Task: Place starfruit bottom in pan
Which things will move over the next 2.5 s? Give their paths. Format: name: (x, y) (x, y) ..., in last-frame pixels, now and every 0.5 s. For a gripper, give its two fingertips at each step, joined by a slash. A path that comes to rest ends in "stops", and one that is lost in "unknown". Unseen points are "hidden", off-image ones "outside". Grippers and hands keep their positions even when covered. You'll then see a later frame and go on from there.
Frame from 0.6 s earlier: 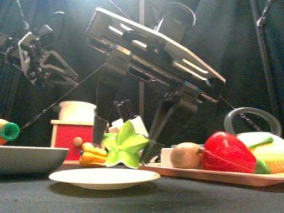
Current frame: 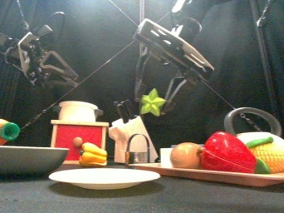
green starfruit piece: (153, 103) (208, 108) (243, 125) hidden hidden hidden
right gripper: (138, 105)/(162, 114) (196, 108)/(216, 116) (235, 133)/(255, 139) (240, 147)/(260, 152) (237, 148)/(262, 154) (231, 149)/(263, 156)

